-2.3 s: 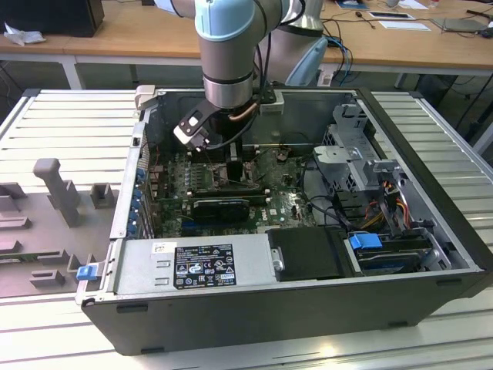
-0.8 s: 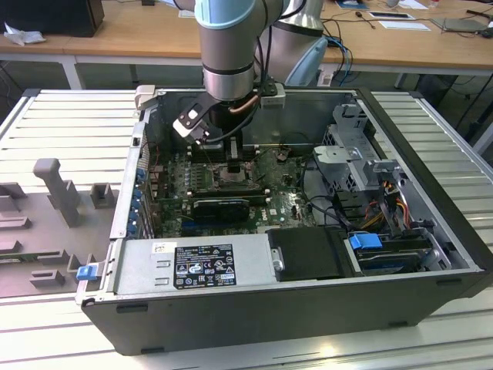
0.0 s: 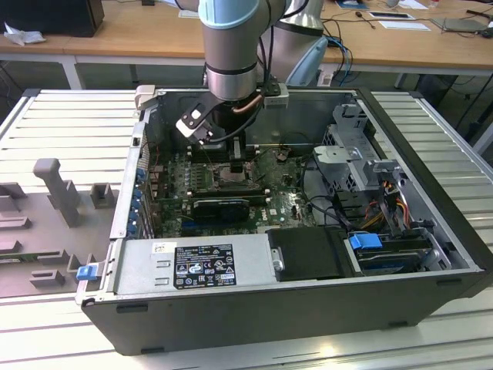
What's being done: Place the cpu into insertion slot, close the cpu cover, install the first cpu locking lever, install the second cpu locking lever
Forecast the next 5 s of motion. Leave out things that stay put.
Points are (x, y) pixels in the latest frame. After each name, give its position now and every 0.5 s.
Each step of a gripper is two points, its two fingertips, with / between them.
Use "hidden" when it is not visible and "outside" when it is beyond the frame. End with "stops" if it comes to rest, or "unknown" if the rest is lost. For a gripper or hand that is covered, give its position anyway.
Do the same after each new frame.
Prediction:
gripper: (237, 172)/(237, 172) (237, 170)/(237, 170) (238, 170)/(238, 170) (241, 170)/(240, 170) (241, 169)/(241, 169) (242, 169)/(242, 168) (243, 168)/(242, 168) (244, 168)/(244, 168) (244, 167)/(244, 167) stops

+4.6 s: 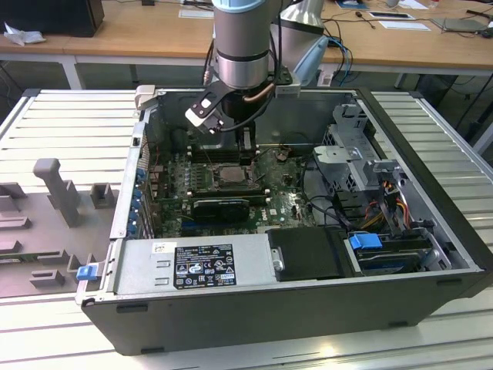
gripper: (245, 165)/(245, 165) (246, 164)/(246, 163) (247, 163)/(247, 163) (248, 162)/(247, 162) (248, 161)/(248, 161) (249, 160)/(249, 160) (250, 159)/(250, 159) (251, 159)/(251, 159) (252, 159)/(252, 159) (255, 159)/(255, 159) (256, 157)/(256, 157)

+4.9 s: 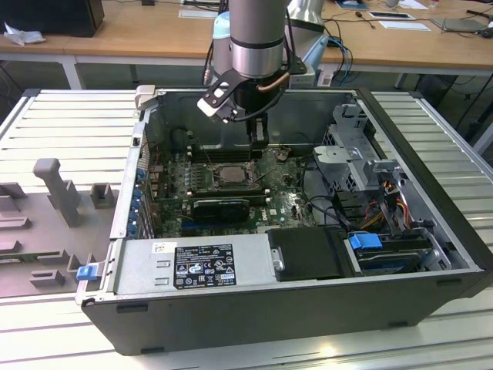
gripper: (256, 157)/(256, 157) (256, 155)/(256, 155) (258, 154)/(258, 154) (260, 153)/(260, 153) (263, 152)/(263, 152) (264, 150)/(264, 150) (271, 150)/(271, 150) (272, 151)/(272, 150) (272, 151)/(272, 150) (273, 151)/(273, 151) (277, 152)/(277, 151)

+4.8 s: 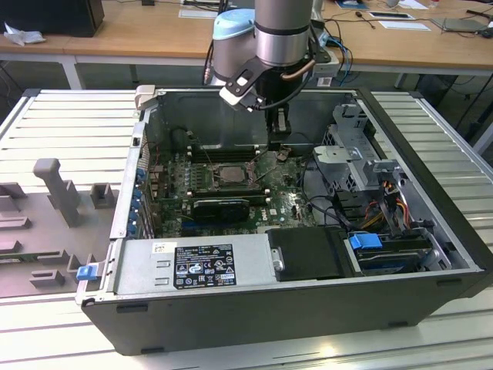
gripper: (275, 151)/(275, 151) (279, 153)/(279, 153) (280, 154)/(280, 154) (281, 154)/(281, 154) (282, 154)/(282, 154) (284, 155)/(284, 154) (286, 155)/(286, 155) (288, 155)/(288, 155) (289, 158)/(289, 157) (287, 159)/(287, 159) (283, 160)/(282, 160)

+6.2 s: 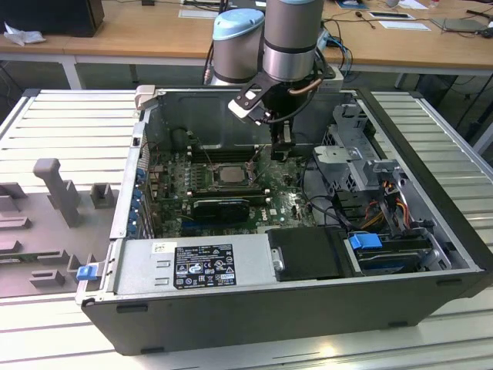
metal CPU socket cover: (259, 163) (257, 162) (255, 161) (254, 161) (254, 161) (253, 161) (252, 161) (251, 161) (246, 164) (241, 168) (236, 173)
gripper: (277, 160)/(277, 160) (272, 160)/(272, 160) (271, 160)/(271, 160) (270, 160)/(270, 160) (269, 160)/(269, 160) (267, 160)/(267, 160) (266, 160)/(266, 160) (264, 160)/(264, 160) (262, 160)/(262, 160) stops

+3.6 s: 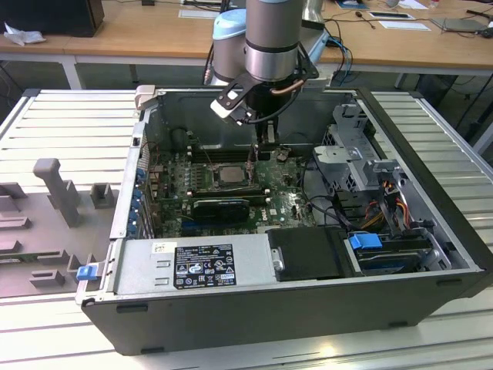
metal CPU socket cover: (250, 161) (245, 165) (240, 169) (234, 173) stops
gripper: (264, 160)/(264, 160) (262, 160)/(262, 160) (261, 160)/(261, 160) (258, 160)/(258, 160) (257, 161)/(257, 161) (256, 161)/(256, 161) (254, 161)/(254, 161) (252, 162)/(252, 161) (248, 162)/(248, 162) (244, 165)/(244, 165) (239, 166)/(239, 166)

